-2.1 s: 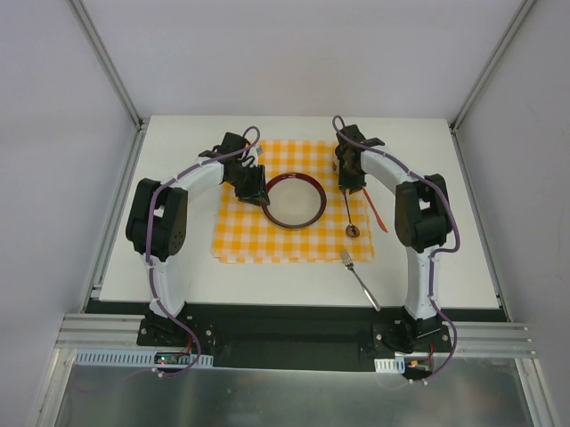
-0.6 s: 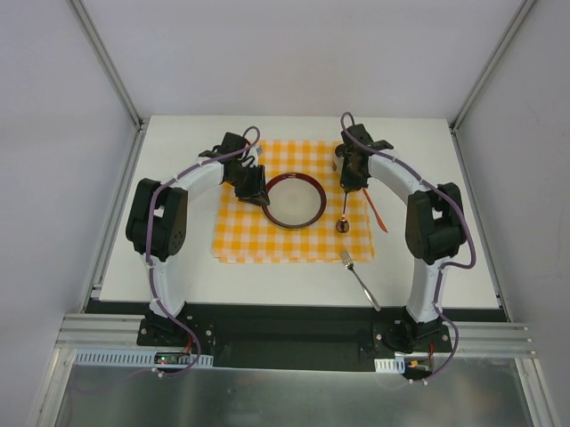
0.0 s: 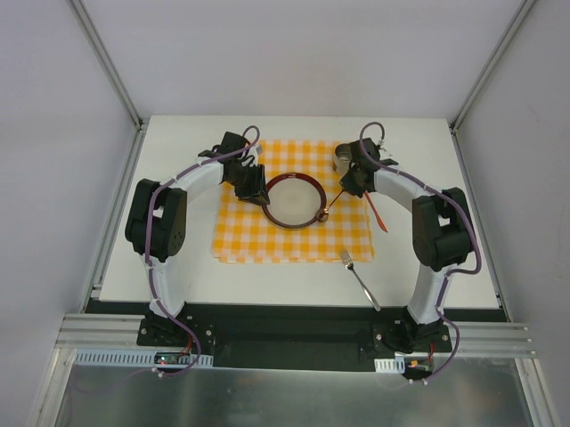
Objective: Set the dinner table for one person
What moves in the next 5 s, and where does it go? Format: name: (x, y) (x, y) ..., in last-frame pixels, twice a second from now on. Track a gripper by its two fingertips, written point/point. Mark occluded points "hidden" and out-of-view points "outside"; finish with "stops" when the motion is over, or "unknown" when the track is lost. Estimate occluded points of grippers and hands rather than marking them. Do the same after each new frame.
copper spoon: (335, 200) (333, 201) (330, 201) (328, 202) stops
robot's right gripper: (345, 188)/(345, 188) (342, 179)/(342, 179) (335, 179)/(335, 179) (336, 189)/(336, 189) (337, 189)/(338, 192) (338, 194)/(340, 197) (343, 202)/(346, 206) (341, 185)/(347, 189) (355, 187)/(363, 188) (359, 211)/(368, 209) (341, 217)/(348, 214)

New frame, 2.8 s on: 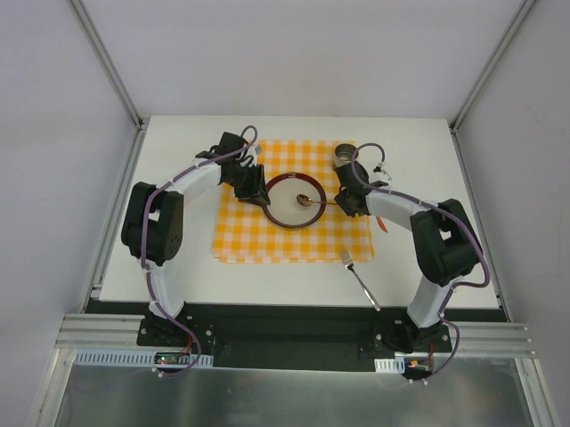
robot's right gripper: (341, 202)/(344, 205) (340, 197)/(343, 200) (349, 173)/(357, 175) (360, 209)/(368, 209) (346, 216)/(354, 213) (338, 213)/(345, 209) (331, 209)/(337, 206) (335, 205)/(340, 201) (333, 207)/(337, 204) (335, 203)/(337, 202) (337, 204)/(338, 203)

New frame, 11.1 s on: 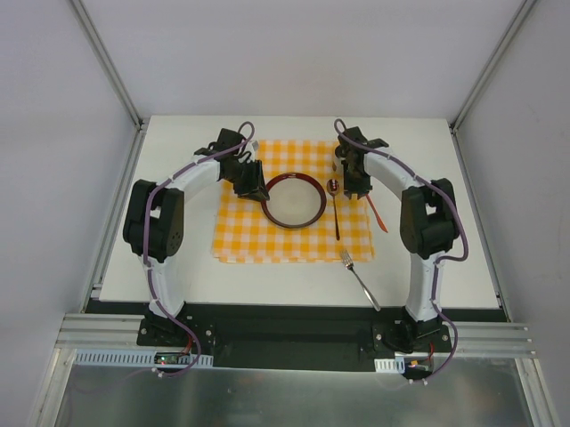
orange-red plastic knife: (375, 210) (375, 210) (377, 208) (375, 209) (373, 208) (384, 209) (390, 211) stops
robot's right gripper: (352, 198)/(358, 198) (374, 196)/(379, 196) (373, 199)/(378, 199) (369, 200)/(375, 200) (373, 200)/(373, 200) (387, 204)/(387, 204) (396, 204)/(396, 204) (387, 200)/(396, 204) (397, 187)/(398, 187) (396, 187)/(396, 187) (396, 192)/(396, 192)

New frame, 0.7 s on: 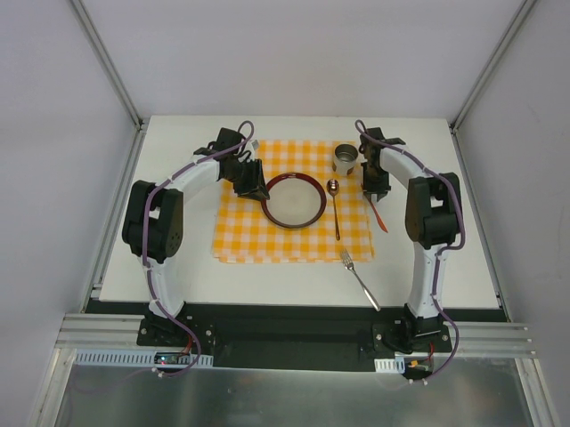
orange-red plastic knife: (375, 210) (376, 209) (374, 209) (374, 208) (391, 210) (389, 212) (388, 213) (388, 213) (388, 213) (389, 213) (393, 217)
robot's right gripper: (372, 200)/(377, 200) (372, 199)/(377, 199) (373, 200)/(374, 200) (376, 202)/(376, 202) (396, 203)/(396, 203) (388, 204)/(395, 207) (393, 187)/(402, 190) (396, 192)/(396, 192) (395, 190)/(395, 190) (398, 194)/(398, 194) (405, 207)/(405, 207)

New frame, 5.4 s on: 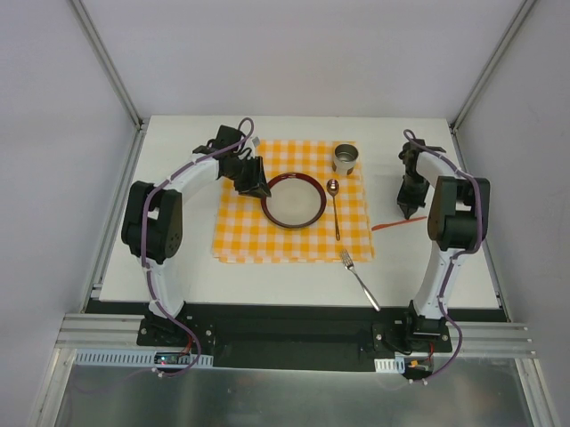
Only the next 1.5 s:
robot's right gripper: (409, 217)/(409, 217) (407, 193)/(407, 193) (401, 213)/(401, 213) (393, 221)/(393, 221)

